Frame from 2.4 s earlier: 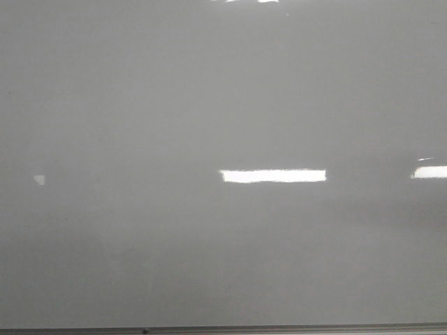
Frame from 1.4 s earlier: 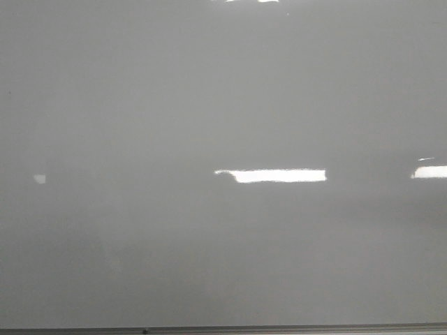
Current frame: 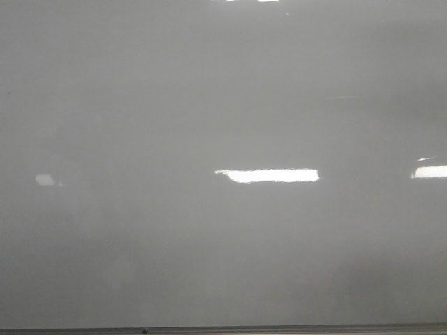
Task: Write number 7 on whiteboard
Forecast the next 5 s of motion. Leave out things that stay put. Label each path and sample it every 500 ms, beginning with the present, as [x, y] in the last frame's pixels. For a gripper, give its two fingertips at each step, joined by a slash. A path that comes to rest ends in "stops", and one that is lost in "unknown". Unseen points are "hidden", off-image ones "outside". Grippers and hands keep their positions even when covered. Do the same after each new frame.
whiteboard marker with taped red piece: hidden hidden hidden hidden hidden hidden hidden [98, 24] [206, 72] [232, 88] [233, 88]
left gripper: outside outside outside outside outside outside outside [77, 84]/[69, 70] [169, 145]/[159, 128] [191, 165]/[182, 145] [191, 165]/[182, 145]
right gripper: outside outside outside outside outside outside outside outside [394, 78]/[386, 41] [304, 112]/[290, 65] [284, 90]/[272, 56]

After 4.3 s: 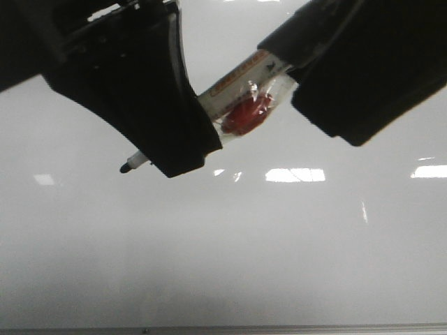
whiteboard marker with taped red piece: [232, 88] [233, 88] [233, 88] [283, 80] [303, 3] [301, 22] [298, 43] [296, 64] [297, 75] [326, 41] [328, 43]
left gripper: [191, 165]/[182, 145] [191, 165]/[182, 145] [191, 165]/[182, 145] [118, 56]/[91, 49] outside outside outside outside outside [192, 67]/[162, 61] [326, 119]/[295, 113]
right gripper: [318, 124]/[302, 71] [285, 94]/[274, 56] [282, 84]/[270, 57] [328, 70]/[314, 45] [341, 2]/[332, 1] [332, 21]/[324, 17] [321, 42]/[315, 34] [311, 62]/[306, 51] [322, 74]/[312, 59] [389, 32]/[366, 6] [409, 29]/[386, 4]

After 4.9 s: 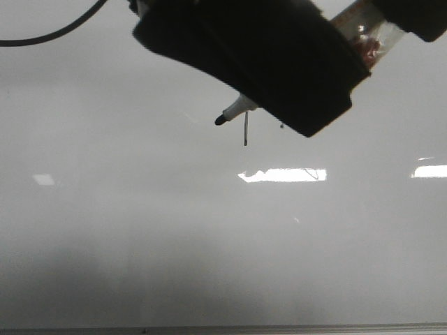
whiteboard marker with taped red piece: [328, 43] [328, 43] [297, 49] hidden hidden hidden hidden hidden hidden hidden hidden
left gripper: [331, 119]/[298, 114] [303, 123]/[283, 112] [266, 122]/[253, 108] outside outside outside outside outside outside outside outside
right gripper: [409, 29]/[386, 4] [409, 29]/[386, 4] [429, 36]/[401, 12] outside outside outside outside outside outside outside outside

